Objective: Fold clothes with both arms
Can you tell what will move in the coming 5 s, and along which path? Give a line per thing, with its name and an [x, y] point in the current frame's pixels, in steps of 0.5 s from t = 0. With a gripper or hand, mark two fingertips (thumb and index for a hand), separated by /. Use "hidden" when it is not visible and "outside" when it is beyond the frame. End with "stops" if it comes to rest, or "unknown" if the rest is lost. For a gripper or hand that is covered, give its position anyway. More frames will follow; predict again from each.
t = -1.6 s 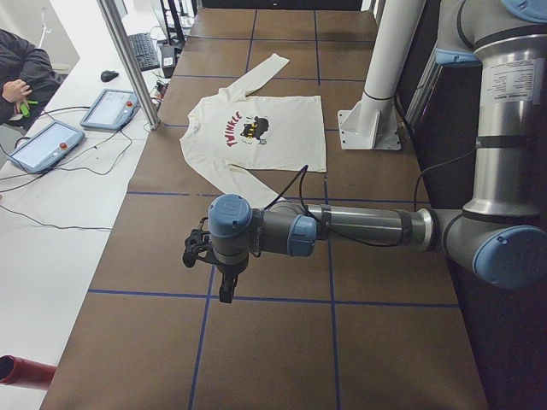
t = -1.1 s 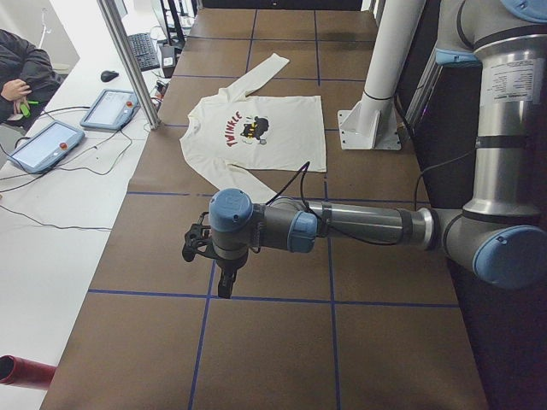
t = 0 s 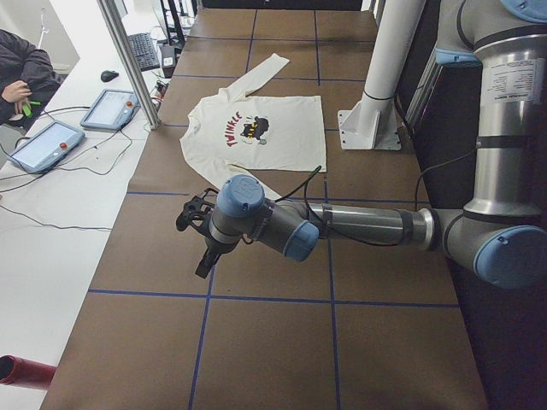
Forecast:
hand on the left: [26, 84]/[32, 93] [26, 84]/[32, 93] [26, 84]/[32, 94] [26, 84]/[32, 94] [26, 84]/[32, 94] [26, 84]/[31, 94] [26, 84]/[31, 94] [20, 84]/[25, 93] stops
robot's right gripper: [265, 6]/outside [271, 27]/[269, 21] [275, 47]/[275, 43] [271, 54]/[271, 51] [272, 55]/[272, 53] [273, 56]/[273, 55] [273, 55]/[273, 55] [263, 53]/[263, 53] [241, 55]/[241, 55] [221, 71]/[221, 71] [222, 113]/[222, 113]

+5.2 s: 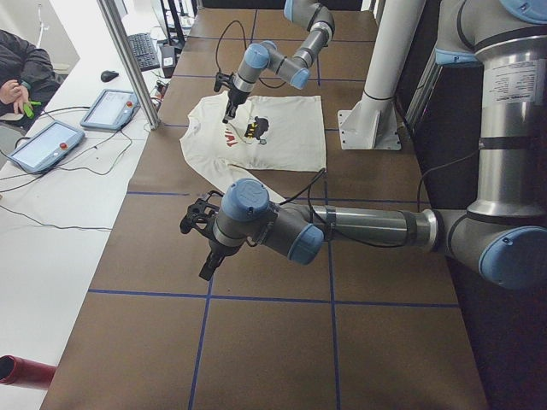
robot's left gripper: [208, 273]/[224, 246] [207, 272]/[224, 245] [186, 242]/[207, 219] [213, 209]/[233, 191] [245, 210]/[260, 192] [275, 213]/[288, 195] [289, 218]/[300, 202] [295, 220]/[306, 207] [297, 221]/[307, 209] [298, 221]/[303, 215] [289, 218]/[289, 217]
robot's right gripper: [224, 123]/[224, 123] [222, 132]/[224, 125] [214, 123]/[219, 110] [214, 91]/[218, 79] [222, 60]/[221, 49] [245, 35]/[243, 26] [253, 27]/[250, 18] stops

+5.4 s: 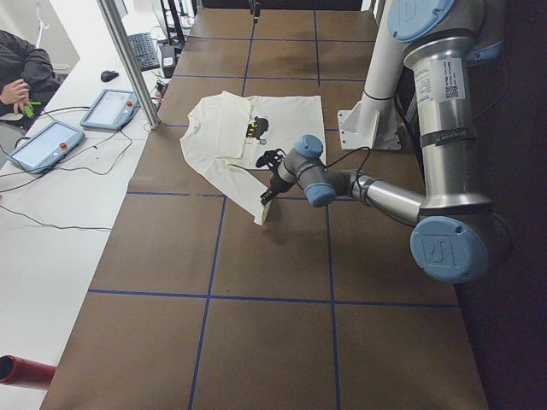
cream long-sleeve shirt: [248, 142] [249, 138] [251, 135] stops
hand on the left: [23, 81]/[29, 89] [24, 83]/[30, 91] [25, 85]/[30, 93] [23, 88]/[28, 97] [22, 90]/[27, 99] [22, 90]/[27, 99] stops
hand on the right: [15, 109]/[20, 114] [15, 110]/[20, 114] [14, 110]/[20, 114] [13, 110]/[19, 114] [12, 109]/[18, 114] [12, 109]/[18, 114] [12, 109]/[18, 114] [12, 109]/[18, 114] [15, 108]/[21, 113] [20, 105]/[26, 112] [24, 103]/[30, 111]
robot's left gripper: [265, 204]/[265, 204] [227, 149]/[228, 149] [207, 103]/[208, 102] [215, 89]/[215, 89] [232, 94]/[233, 94] [237, 86]/[238, 85] [233, 90]/[242, 79] [209, 107]/[223, 97] [180, 139]/[201, 131] [167, 154]/[190, 147] [167, 156]/[190, 149]
robot's right gripper: [255, 24]/[252, 15] [257, 15]/[253, 6] [257, 11]/[254, 3] [258, 11]/[254, 2] [258, 11]/[254, 3] [258, 11]/[255, 3] [256, 11]/[252, 3] [247, 23]/[243, 15] [242, 55]/[240, 45] [234, 89]/[233, 76] [233, 108]/[233, 93]

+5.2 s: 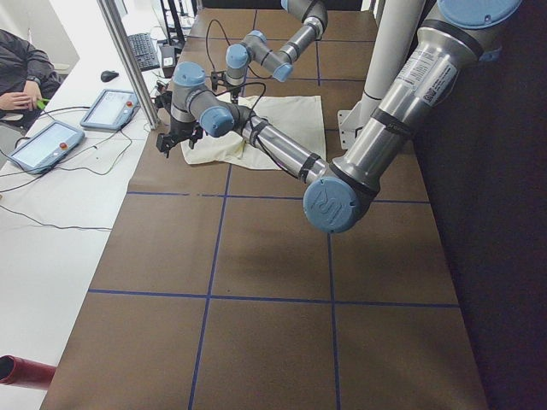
hand on the right: [26, 102]/[32, 110] [38, 93]/[44, 98] [50, 84]/[56, 86] [62, 75]/[68, 73] [66, 71]/[71, 69] [68, 68]/[73, 66] [68, 68]/[73, 66] [68, 68]/[73, 67] [66, 70]/[72, 69] [63, 74]/[69, 72] [60, 77]/[67, 75]
robot's left gripper: [167, 157]/[190, 149] [168, 159]/[191, 151] [168, 159]/[191, 151] [168, 159]/[191, 150] [168, 157]/[191, 149] [184, 156]/[202, 143] [231, 157]/[240, 138] [277, 155]/[278, 137] [313, 162]/[311, 149] [321, 168]/[319, 158] [322, 171]/[319, 161]
robot's right gripper: [234, 111]/[233, 95] [238, 116]/[236, 100] [238, 114]/[235, 98] [237, 104]/[233, 88] [237, 86]/[231, 70] [238, 79]/[234, 66] [262, 70]/[262, 61] [287, 80]/[290, 74] [304, 85]/[307, 80] stops

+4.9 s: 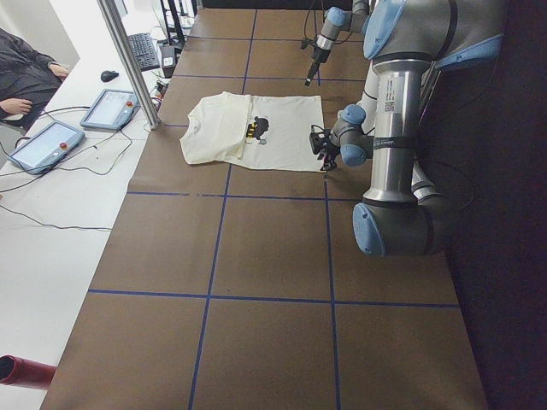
robot's right gripper: [306, 86]/[309, 80] [306, 86]/[309, 80] [306, 86]/[309, 80] [306, 86]/[309, 80] [308, 87]/[311, 82] [312, 93]/[316, 89] [314, 96]/[317, 92] [316, 97]/[319, 94] stops

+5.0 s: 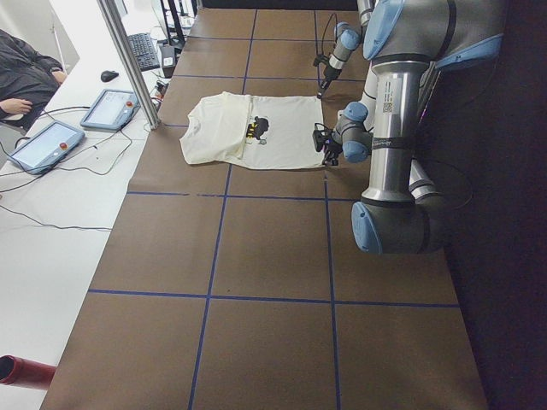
cream long-sleeve shirt: [252, 131] [263, 127] [273, 124] [274, 124] [266, 127] [259, 130] stops
robot's left gripper: [324, 163]/[324, 163] [326, 155]/[326, 155] [340, 115]/[340, 115] [326, 106]/[326, 106] [279, 113]/[279, 113] [245, 135]/[245, 135] [233, 156]/[233, 156] [232, 156]/[233, 152] [247, 160]/[251, 144] [276, 167]/[278, 152] [285, 167]/[286, 156]
robot's right gripper: [318, 98]/[319, 97] [317, 92]/[317, 92] [326, 59]/[326, 59] [318, 49]/[318, 49] [283, 51]/[283, 51] [252, 70]/[253, 69] [242, 86]/[242, 86] [243, 90]/[244, 88] [240, 88]/[245, 79] stops

